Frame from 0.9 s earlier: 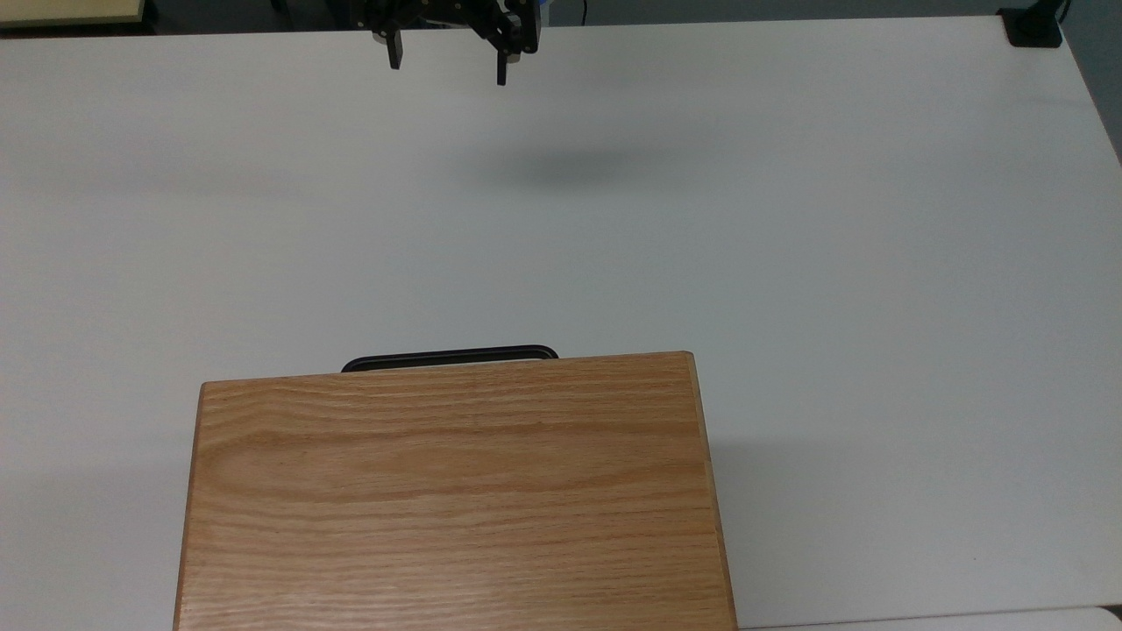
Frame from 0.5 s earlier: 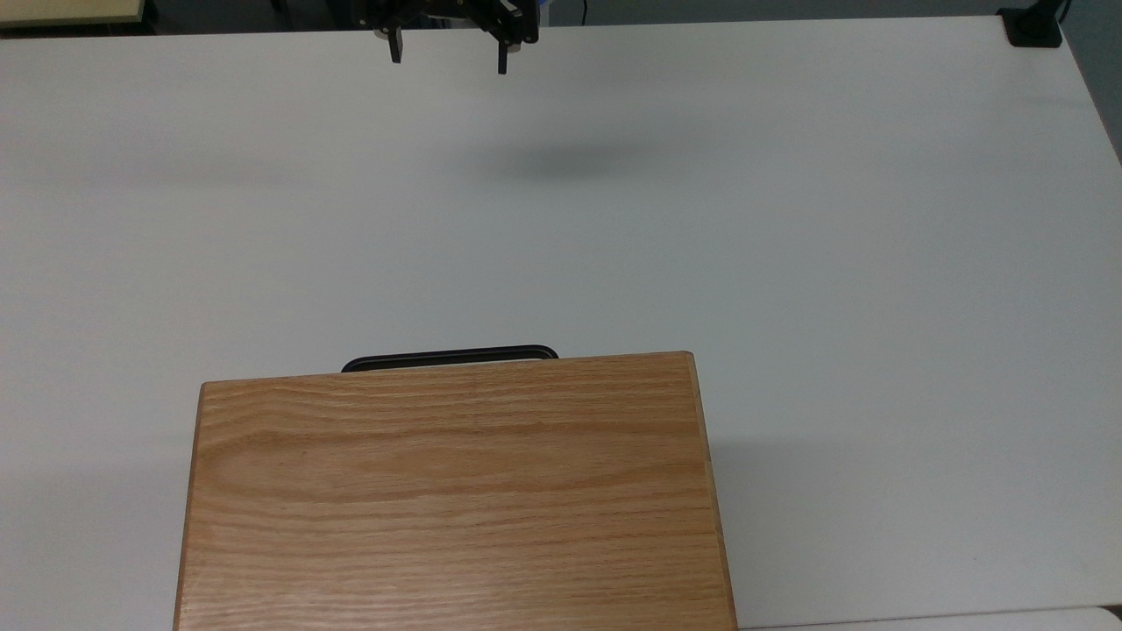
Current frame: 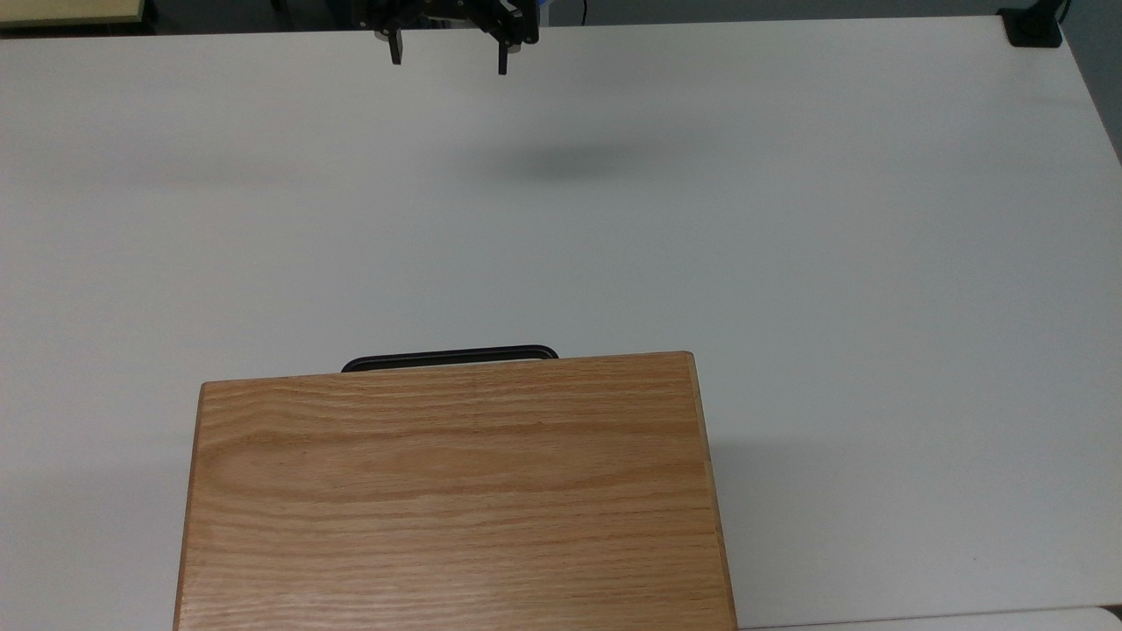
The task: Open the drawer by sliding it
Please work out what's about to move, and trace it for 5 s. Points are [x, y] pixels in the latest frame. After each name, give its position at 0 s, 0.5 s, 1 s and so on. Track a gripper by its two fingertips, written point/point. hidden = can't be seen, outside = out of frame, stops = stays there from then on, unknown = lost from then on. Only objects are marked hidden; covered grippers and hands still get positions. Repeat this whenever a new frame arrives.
wooden drawer with black handle: [466, 543] [466, 543] [466, 543] [466, 543] [466, 543] [466, 543] [466, 543] [466, 542] [463, 465] [458, 353] [455, 262]
gripper: [405, 59]/[500, 67] [403, 63]/[498, 72] [399, 115]/[497, 123] [393, 181]/[491, 189] [401, 256]/[490, 282] [429, 310]/[450, 355] [447, 355]/[451, 388] [449, 373]/[451, 382] [449, 334]/[451, 343] [452, 193]/[456, 200] [454, 124]/[461, 133]

